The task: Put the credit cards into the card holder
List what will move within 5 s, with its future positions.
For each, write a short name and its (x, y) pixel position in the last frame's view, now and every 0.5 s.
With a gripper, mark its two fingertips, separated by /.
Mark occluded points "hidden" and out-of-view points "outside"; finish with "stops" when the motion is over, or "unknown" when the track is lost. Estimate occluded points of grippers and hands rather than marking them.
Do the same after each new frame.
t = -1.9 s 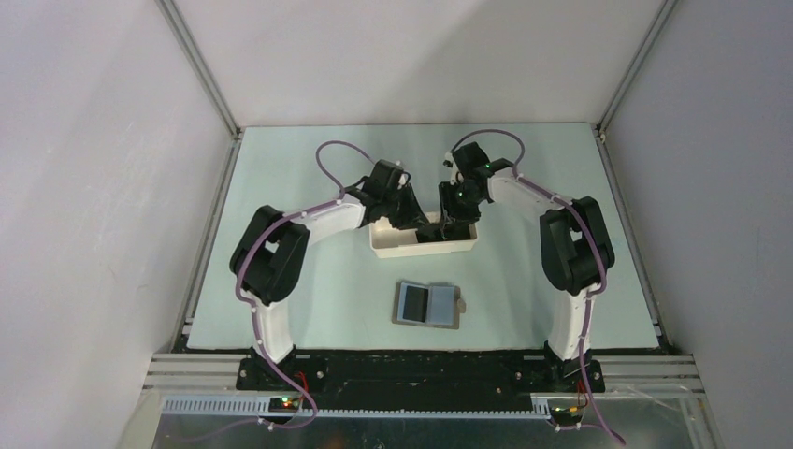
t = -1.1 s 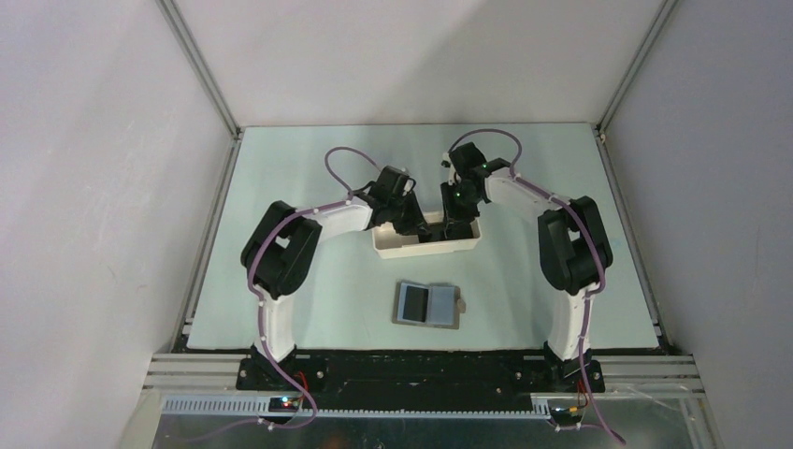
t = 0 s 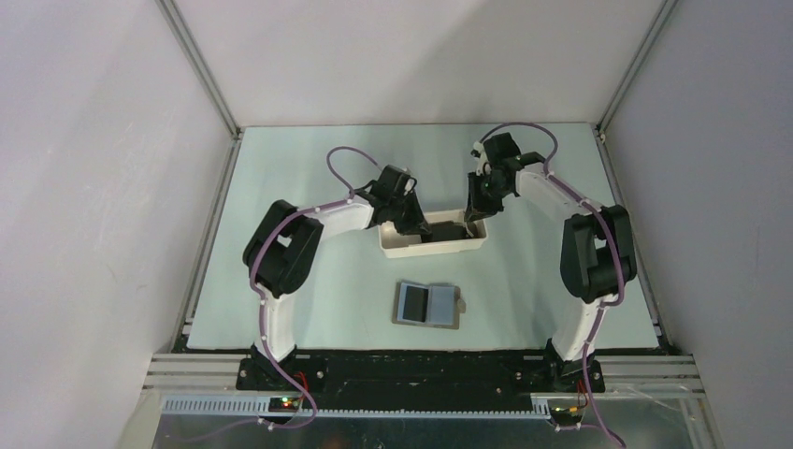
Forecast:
robot's left gripper: (431, 231)/(431, 231) (446, 214)/(455, 211) (453, 215)/(464, 210) (466, 219)/(472, 217) (454, 227)/(461, 224) (438, 231)/(439, 231) stops
robot's right gripper: (468, 219)/(469, 219) (472, 218)/(472, 218) (479, 217)/(480, 217) (480, 216)/(493, 219) (474, 218)/(487, 220) (455, 227)/(464, 227) (452, 230)/(459, 229) (448, 230)/(460, 229) (453, 228)/(457, 228) (458, 228)/(470, 227) (449, 229)/(467, 228)

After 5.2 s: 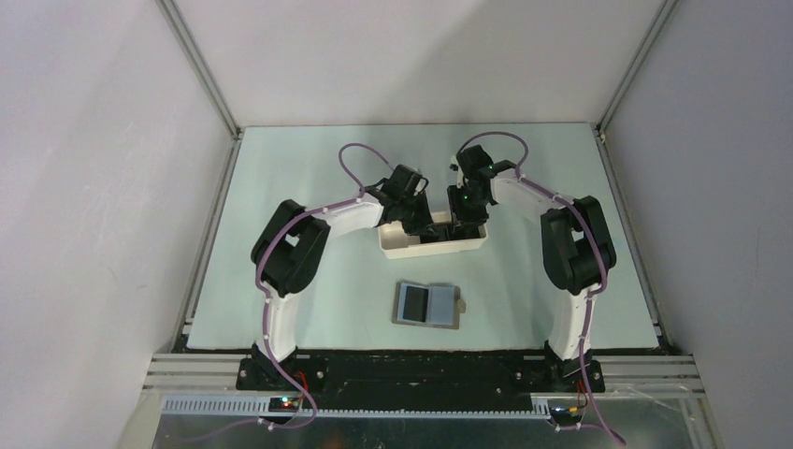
black credit card: (450, 231) (450, 231) (450, 231) (450, 231) (452, 231) (455, 231) (459, 231) (462, 231) stops
robot's left gripper: (437, 233)/(437, 233) (438, 233)/(438, 233) (438, 233)/(438, 233) (438, 234)/(438, 234) (438, 234)/(438, 234) (454, 210)/(462, 207) (471, 229)/(481, 225) (477, 223)/(487, 219) (483, 218)/(484, 218) (478, 218)/(478, 218) (476, 219)/(476, 219)
robot's right gripper: (454, 231)/(463, 230) (450, 231)/(469, 229) (450, 231)/(467, 230) (454, 228)/(466, 227) (467, 220)/(478, 220) (483, 217)/(493, 219) (484, 219)/(500, 223) (491, 217)/(500, 221) (491, 218)/(499, 222) (488, 221)/(496, 224) (481, 223)/(489, 226)

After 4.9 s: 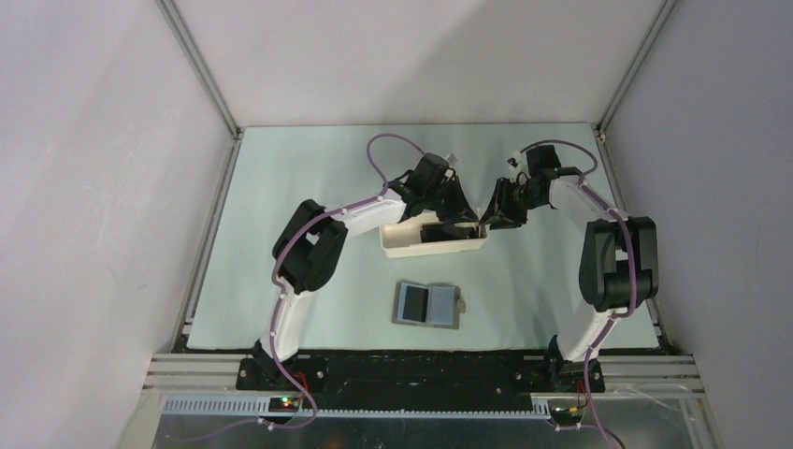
black credit card: (467, 231) (467, 231) (468, 229) (466, 228) (459, 227) (457, 220) (430, 194) (400, 177) (380, 169) (379, 171) (387, 175)
robot's left gripper: (476, 219)/(476, 219) (473, 219)/(475, 219) (467, 221)/(472, 219) (468, 221)/(471, 220) (461, 226)/(465, 225) (459, 225)/(459, 225) (429, 188)/(429, 188) (390, 185)/(390, 185) (375, 174)/(375, 174) (376, 176)/(376, 176) (380, 180)/(377, 174)
robot's right gripper: (482, 223)/(490, 226) (481, 223)/(486, 225) (482, 223)/(487, 225) (487, 222)/(492, 224) (496, 223)/(501, 224) (492, 220)/(507, 225) (482, 198)/(503, 208) (440, 191)/(443, 200) (405, 171)/(405, 179) (390, 168)/(390, 173) (383, 171)/(383, 171)

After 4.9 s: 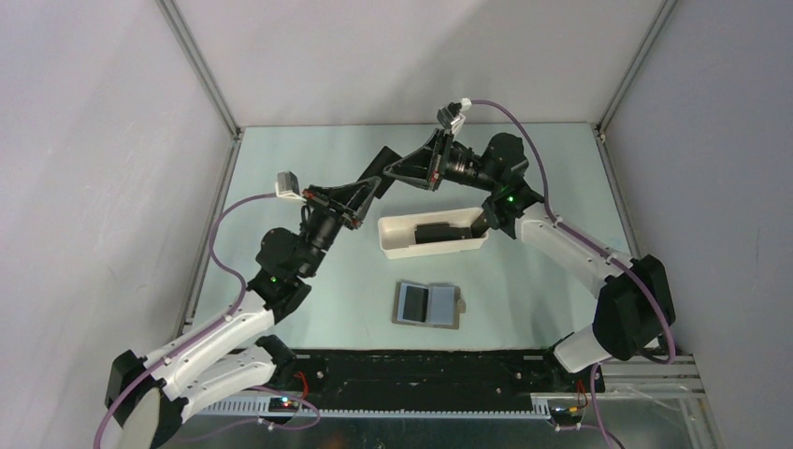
black credit card: (380, 171) (409, 186) (461, 258) (462, 293) (457, 296) (455, 309) stops
robot's left gripper: (378, 176)/(378, 176) (391, 209)/(392, 194) (407, 279)/(425, 270) (397, 298)/(418, 292) (401, 297)/(419, 293) (400, 296)/(418, 292) (405, 294)/(424, 291) (405, 299)/(424, 297) (423, 297)/(435, 296) (406, 298)/(423, 296) (406, 299)/(425, 297)
robot's right gripper: (383, 170)/(383, 170) (412, 185)/(412, 185) (464, 257)/(464, 257) (464, 290)/(464, 290) (457, 293)/(457, 293) (458, 307)/(458, 307) stops

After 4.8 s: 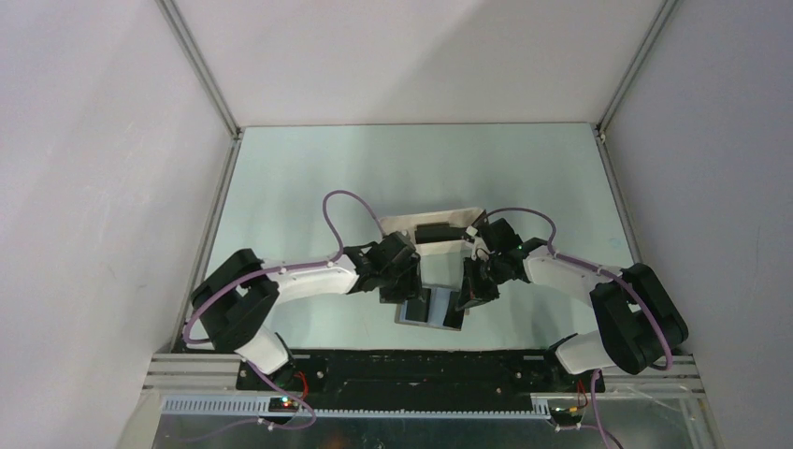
black credit card: (455, 309) (455, 310) (455, 310) (452, 308) (448, 304) (443, 300) (439, 300) stops
robot's left gripper: (404, 300)/(423, 298) (409, 299)/(426, 298) (424, 296)/(440, 294) (447, 298)/(462, 295) (448, 298)/(461, 291) (439, 292)/(442, 289) (408, 290)/(414, 288) (401, 295)/(407, 292) stops
robot's right gripper: (457, 307)/(457, 307) (457, 308)/(457, 308) (457, 308)/(457, 308) (462, 304)/(462, 304) (472, 297)/(472, 297) (448, 293)/(448, 293) (438, 298)/(438, 298) (436, 296)/(436, 296) (442, 301)/(442, 301) (443, 297)/(443, 297) (438, 295)/(438, 295)

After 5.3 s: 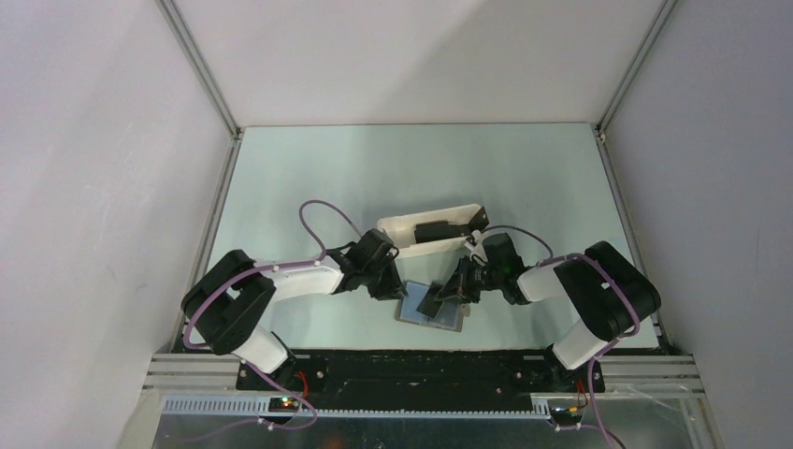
black credit card: (431, 300) (429, 304) (427, 306) (428, 306) (426, 305) (425, 305) (416, 305) (412, 305) (410, 305) (413, 305) (417, 306)
robot's left gripper: (402, 296)/(406, 294) (402, 296)/(406, 294) (402, 296)/(406, 295) (403, 296)/(407, 294) (403, 295)/(407, 294) (403, 295)/(407, 294) (403, 295)/(407, 294) (381, 294)/(397, 286) (388, 299)/(404, 290) (397, 299)/(409, 291) (413, 296)/(423, 290)
robot's right gripper: (435, 298)/(435, 298) (431, 305)/(431, 305) (424, 301)/(429, 304) (421, 297)/(438, 303) (410, 296)/(431, 301) (420, 302)/(440, 304) (412, 303)/(425, 307) (426, 299)/(449, 299) (448, 307)/(472, 304) (457, 307)/(458, 307) (453, 307)/(454, 307)

